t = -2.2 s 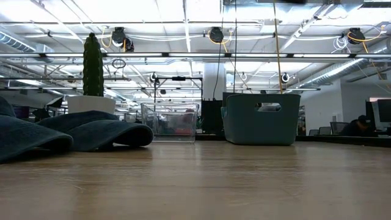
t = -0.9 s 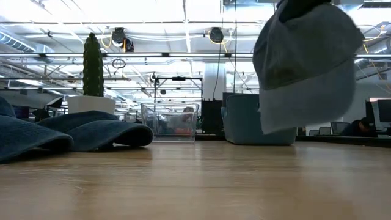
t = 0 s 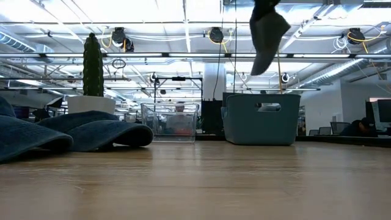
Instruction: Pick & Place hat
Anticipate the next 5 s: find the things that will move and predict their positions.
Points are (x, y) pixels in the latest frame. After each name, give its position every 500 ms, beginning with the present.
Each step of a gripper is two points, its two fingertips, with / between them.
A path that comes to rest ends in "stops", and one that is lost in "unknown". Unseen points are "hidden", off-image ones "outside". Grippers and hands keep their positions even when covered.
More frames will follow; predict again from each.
gray baseball cap: (268, 38) (237, 46) (238, 39) (267, 71) (266, 79) (256, 83) (250, 90) (255, 98) (256, 109) (255, 108) (255, 106)
robot's right gripper: (255, 20)/(255, 20) (228, 30)/(228, 30) (233, 3)/(233, 3) (251, 46)/(251, 46) (256, 60)/(256, 60) (264, 54)/(264, 54) (252, 69)/(252, 69) (260, 82)/(260, 82) (257, 97)/(257, 97) (257, 91)/(254, 83) (252, 50)/(253, 39)

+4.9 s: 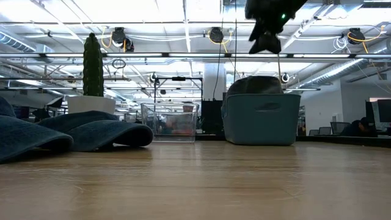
gray baseball cap: (255, 106) (255, 106) (255, 106) (256, 109) (258, 118) (260, 118) (260, 117) (259, 119) stops
robot's right gripper: (251, 54)/(251, 42) (269, 61)/(269, 61) (269, 71)/(269, 71) (261, 92)/(261, 92) (258, 127)/(258, 127) (259, 105)/(259, 105) (260, 78)/(260, 78) (258, 118)/(258, 118) (263, 112)/(263, 112) (261, 68)/(261, 68) (261, 34)/(261, 34)

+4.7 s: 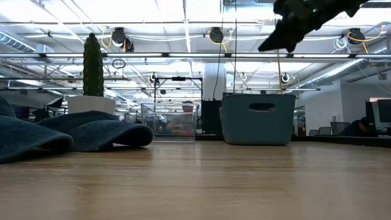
robot's left gripper: outside outside outside outside outside (101, 8)/outside (74, 72)/(80, 77) (79, 101)/(86, 100) (68, 128)/(77, 129) (70, 129)/(76, 129) (86, 114)/(86, 114)
robot's right gripper: (259, 51)/(259, 51) (269, 31)/(269, 31) (292, 2)/(292, 2) (296, 20)/(296, 20) (296, 24)/(296, 24) (296, 22)/(296, 22) stops

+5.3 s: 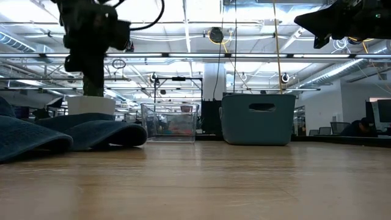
blue denim cap: (90, 131) (90, 131) (90, 133) (113, 96) (136, 60) (159, 57) (171, 88) (170, 100) (170, 110) (169, 119) (168, 126)
robot's left gripper: (104, 81)/(104, 81) (91, 104)/(98, 98) (85, 122)/(93, 117) (102, 94)/(102, 94) (136, 19)/(136, 19) (152, 55)/(152, 55) (162, 86)/(161, 86) (160, 90)/(159, 90) (166, 81)/(161, 86) (175, 69)/(171, 76) (169, 95)/(170, 95)

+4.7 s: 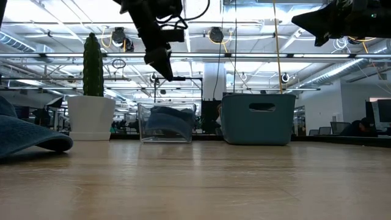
robot's left gripper: (174, 71)/(173, 75) (167, 118)/(168, 118) (166, 107)/(167, 108) (173, 32)/(173, 32) outside outside outside outside outside outside outside

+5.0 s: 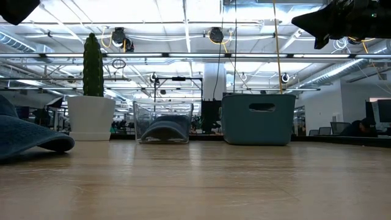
blue denim cap: (24, 132) (24, 132) (24, 132) (24, 132) (24, 132) (24, 132) (24, 132) (24, 132) (24, 132) (28, 130) (32, 128)

